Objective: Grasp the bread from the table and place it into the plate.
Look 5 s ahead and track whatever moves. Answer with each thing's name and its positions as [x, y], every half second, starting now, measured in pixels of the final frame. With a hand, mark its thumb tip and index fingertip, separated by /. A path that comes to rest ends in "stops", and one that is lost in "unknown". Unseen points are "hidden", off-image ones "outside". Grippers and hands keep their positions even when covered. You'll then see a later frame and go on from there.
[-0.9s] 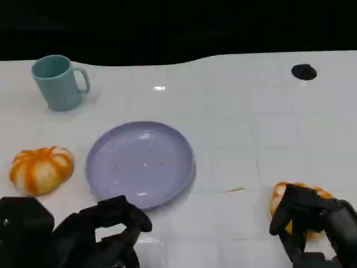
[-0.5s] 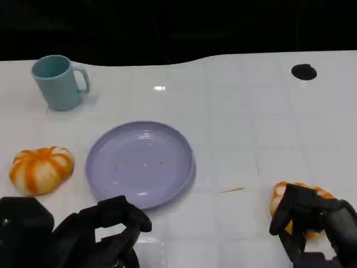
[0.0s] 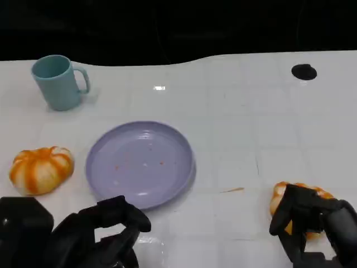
orange-striped bread bun: [302, 210] [302, 210] [302, 210] [302, 210] [301, 209] [299, 208] [297, 202] [294, 192] [292, 181] [251, 163] [208, 157]
left robot hand: [135, 228]/[147, 229] [134, 228]/[146, 229] [134, 228]/[146, 229] [134, 228]/[146, 230] [135, 229]/[148, 230] [137, 229]/[149, 231] [138, 229]/[151, 231] [140, 229]/[152, 230] [141, 228]/[154, 229] [142, 227]/[155, 228] [146, 230]/[158, 231]
right robot hand: [281, 232]/[273, 232] [282, 234]/[266, 224] [293, 241]/[270, 203] [303, 248]/[277, 189] [304, 246]/[280, 185] [300, 239]/[280, 187] [296, 230]/[280, 185] [292, 219]/[279, 179] [288, 207]/[278, 172] [246, 190]/[241, 157] [203, 181]/[199, 149]

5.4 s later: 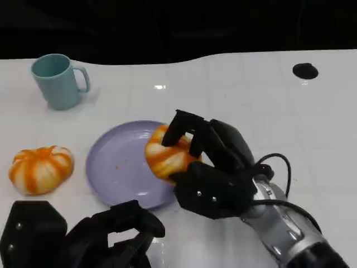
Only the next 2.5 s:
orange-striped bread bun: [175, 155] [154, 167] [137, 176] stops
right robot hand: [171, 176]/[166, 143] [160, 173]/[151, 135] [156, 174]/[144, 131] [184, 192]/[168, 147] [239, 212]/[221, 193] [275, 233]/[261, 231]

